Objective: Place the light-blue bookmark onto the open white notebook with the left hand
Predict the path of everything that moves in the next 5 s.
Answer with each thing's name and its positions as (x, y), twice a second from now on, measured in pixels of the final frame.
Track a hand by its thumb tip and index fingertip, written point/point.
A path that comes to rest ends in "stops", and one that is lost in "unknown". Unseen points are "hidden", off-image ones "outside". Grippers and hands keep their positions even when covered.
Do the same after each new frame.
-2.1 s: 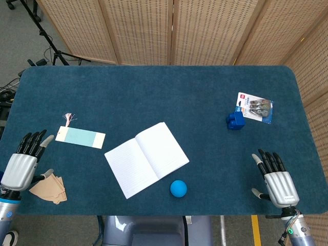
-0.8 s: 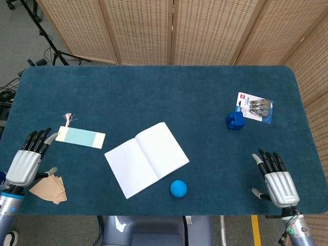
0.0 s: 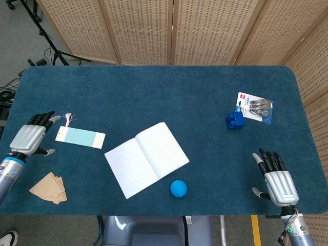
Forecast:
light-blue bookmark with pink tassel: (80, 137) (80, 137) (80, 137) (80, 137) (80, 137) (80, 137) (80, 137) (80, 137) (80, 137) (81, 135) (91, 137)
left robot hand: (54, 150)/(60, 117) (63, 147)/(66, 121) (66, 145)/(71, 121) (68, 146)/(77, 124) (70, 146)/(78, 125) (71, 147)/(80, 126) (72, 147)/(81, 127) (72, 147)/(81, 127) (72, 146)/(80, 128) (73, 143)/(81, 126) (83, 145)/(93, 128)

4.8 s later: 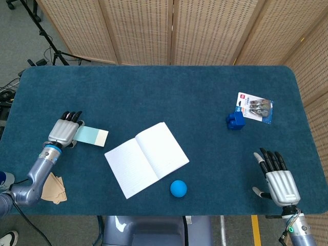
light-blue bookmark with pink tassel: (83, 134) (104, 141) (126, 154) (131, 159) (133, 161) stops
left robot hand: (75, 142)/(84, 125) (95, 149)/(107, 132) (119, 156)/(130, 144) (125, 161)/(136, 150) (128, 162)/(139, 152) (129, 163)/(141, 152) (130, 163)/(142, 153) (130, 163)/(142, 152) (129, 162)/(143, 148) (119, 161)/(135, 144) (108, 163)/(125, 145)
right robot hand: (253, 188)/(254, 153) (255, 187)/(257, 152) (257, 187)/(260, 151) stops

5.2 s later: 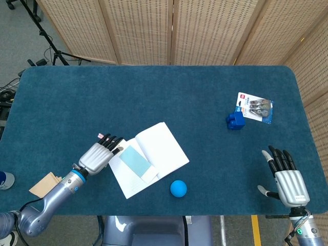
light-blue bookmark with pink tassel: (135, 161) (135, 161) (136, 161) (138, 161) (141, 162) stops
left robot hand: (106, 165)/(123, 149) (111, 167)/(126, 153) (115, 168)/(129, 154) (119, 168)/(133, 154) (122, 167)/(136, 154) (123, 167)/(137, 153) (119, 164)/(135, 147) (125, 172)/(142, 156) (132, 180)/(148, 166) (133, 182)/(147, 169) (131, 182)/(146, 169)

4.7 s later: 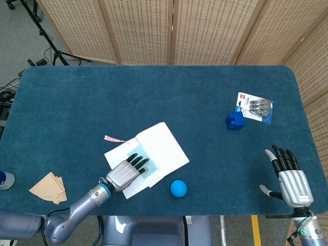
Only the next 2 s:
left robot hand: (133, 182)/(147, 170) (130, 182)/(146, 169) (129, 182)/(147, 167) (119, 172)/(134, 152) (83, 165)/(90, 139)

